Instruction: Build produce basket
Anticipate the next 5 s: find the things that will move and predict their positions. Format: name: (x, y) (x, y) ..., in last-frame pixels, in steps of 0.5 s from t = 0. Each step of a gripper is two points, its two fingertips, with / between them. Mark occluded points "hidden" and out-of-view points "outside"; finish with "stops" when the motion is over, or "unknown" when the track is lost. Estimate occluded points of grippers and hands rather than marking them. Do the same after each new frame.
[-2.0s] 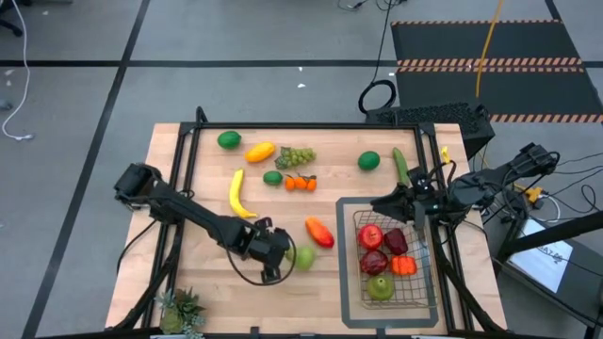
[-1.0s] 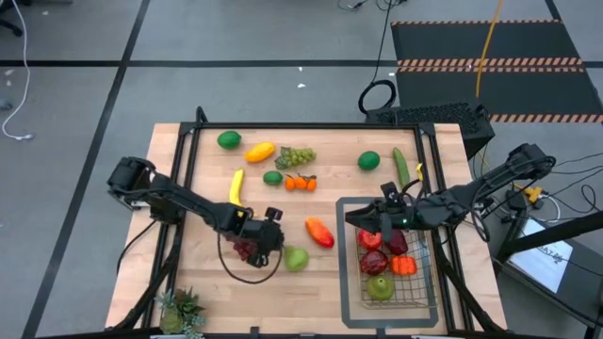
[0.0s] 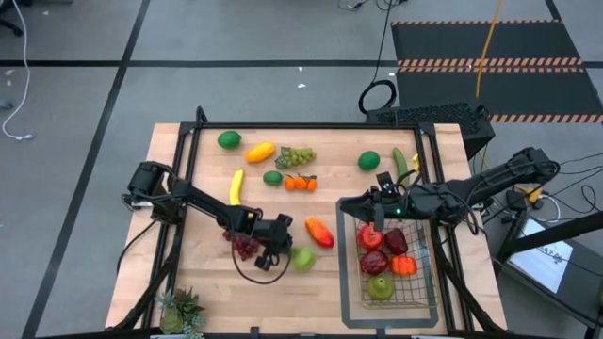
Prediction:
green pear: (301, 258) (301, 243) (291, 227) (290, 221) (294, 217) (298, 211) (300, 211) (300, 212) (304, 206) (315, 210) (316, 209)
robot's left gripper: (288, 249)/(288, 251) (286, 239)/(286, 240) (273, 219)/(273, 219) (274, 211)/(274, 211) (278, 205)/(278, 206) (283, 197)/(283, 197) (284, 200)/(284, 200) (286, 200)/(286, 201) (288, 194)/(288, 194) (300, 197)/(300, 197) (303, 196)/(303, 197)
robot's right gripper: (340, 207)/(341, 203) (339, 202)/(340, 198) (335, 189)/(338, 187) (312, 193)/(317, 191) (314, 189)/(320, 191) (293, 188)/(298, 191) (292, 193)/(296, 194) (291, 196)/(294, 192) (296, 200)/(301, 197) (300, 203)/(305, 200) (301, 202)/(304, 200)

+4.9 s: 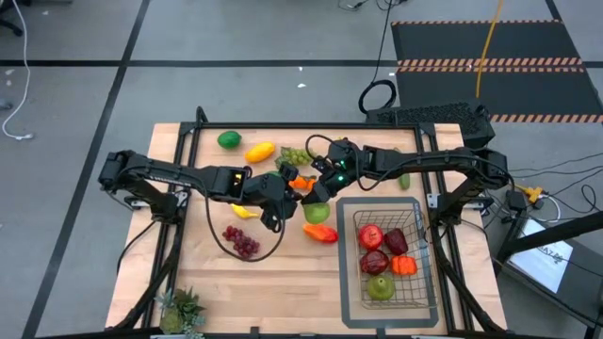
green pear: (316, 209) (316, 209) (319, 215) (336, 206) (360, 191) (381, 179) (381, 184) (381, 190) (377, 189) (367, 187) (363, 188)
robot's left gripper: (302, 197)/(302, 197) (304, 193)/(303, 198) (281, 176)/(284, 191) (255, 171)/(259, 180) (263, 175)/(265, 183) (265, 172)/(267, 178) (265, 165)/(268, 170) stops
robot's right gripper: (301, 202)/(304, 200) (301, 202)/(304, 200) (305, 208)/(307, 207) (318, 203)/(318, 201) (355, 173)/(351, 169) (397, 166)/(389, 157) (403, 169)/(396, 158) (389, 168)/(381, 165) (376, 169)/(368, 173) (367, 169)/(361, 172) (366, 180)/(363, 171)

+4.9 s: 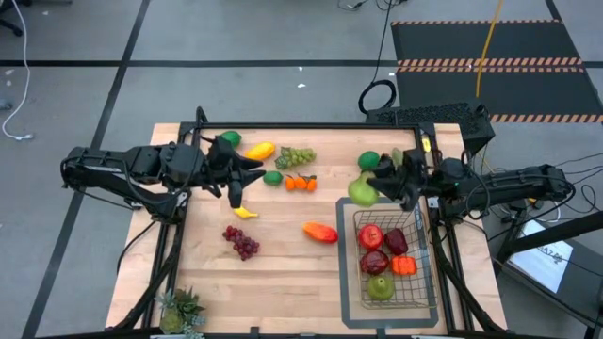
green pear: (364, 189) (363, 185) (368, 189) (371, 188) (379, 183) (381, 184) (383, 187) (388, 189) (397, 191) (401, 223) (401, 253)
robot's right gripper: (366, 179)/(362, 172) (367, 177)/(364, 168) (368, 172)/(362, 174) (370, 169)/(363, 173) (386, 163)/(377, 162) (388, 176)/(383, 166) (391, 173)/(382, 168) (391, 170)/(381, 171) (394, 166)/(383, 167) (399, 210)/(388, 207) (399, 257)/(392, 251)

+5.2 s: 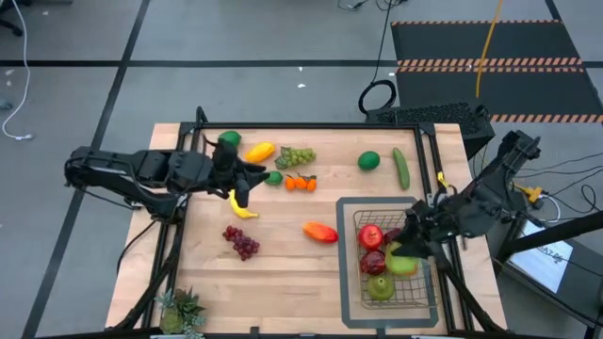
green pear: (401, 259) (399, 229) (396, 232) (396, 233) (392, 250) stops
robot's left gripper: (267, 169)/(271, 175) (277, 182)/(281, 188) (282, 184)/(286, 191) (282, 185)/(286, 191) (282, 194)/(286, 201) (288, 204)/(292, 211) (287, 209)/(293, 221) (311, 223)/(314, 242) (316, 212)/(315, 232) (321, 214)/(318, 239) (321, 219)/(316, 242)
robot's right gripper: (391, 253)/(388, 245) (390, 221)/(393, 214) (385, 227)/(388, 220) (382, 235)/(385, 224) (383, 237)/(385, 224) (386, 228)/(387, 216) (390, 222)/(389, 210) (391, 207)/(390, 198) (389, 193)/(390, 182) (389, 194)/(390, 182) (389, 198)/(389, 186)

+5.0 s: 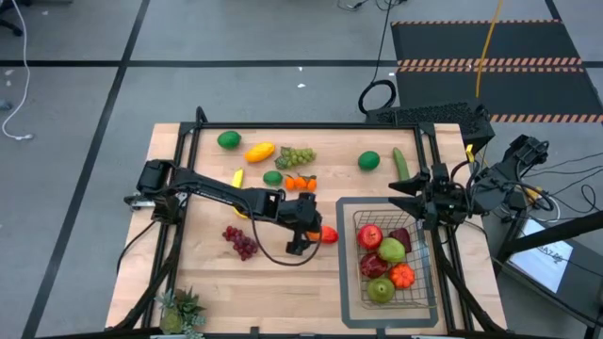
red-orange mango: (320, 233) (320, 234) (319, 230) (320, 220) (316, 197) (315, 182) (317, 176) (317, 161) (316, 147) (318, 156) (316, 149)
robot's left gripper: (321, 219)/(316, 242) (319, 222)/(314, 243) (317, 223)/(314, 238) (321, 211)/(319, 228) (312, 185)/(316, 203) (314, 177)/(318, 191) (316, 178)/(319, 182) (316, 154)/(318, 167) (313, 140)/(319, 163) stops
robot's right gripper: (389, 198)/(389, 186) (388, 195)/(389, 184) (386, 193)/(387, 182) (383, 192)/(383, 180) (384, 189)/(385, 175) (384, 189)/(385, 175) (384, 190)/(385, 176) (387, 194)/(384, 181) (387, 192)/(383, 184) (388, 184)/(383, 183) (388, 177)/(384, 177)

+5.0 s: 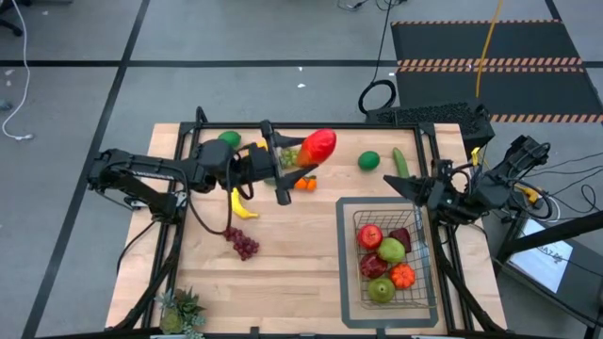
red-orange mango: (316, 149) (318, 175) (318, 198) (314, 217) (314, 224) (316, 226) (316, 226) (317, 234) (337, 248) (357, 263) (375, 274)
robot's left gripper: (313, 140)/(319, 165) (317, 158)/(320, 171) (312, 206)/(311, 217) (311, 213)/(310, 227) (312, 220)/(312, 234) (313, 222)/(313, 235) (313, 215)/(316, 230) (310, 192)/(317, 208) (299, 171)/(304, 185) (279, 179)/(282, 192) (271, 196)/(274, 210)
robot's right gripper: (388, 177)/(384, 177) (386, 171)/(389, 159) (371, 196)/(370, 178) (342, 226)/(338, 200) (330, 232)/(325, 207) (323, 234)/(318, 211) (322, 233)/(318, 212) (325, 242)/(320, 220) (340, 240)/(337, 224) (364, 255)/(359, 246) (387, 278)/(390, 271)

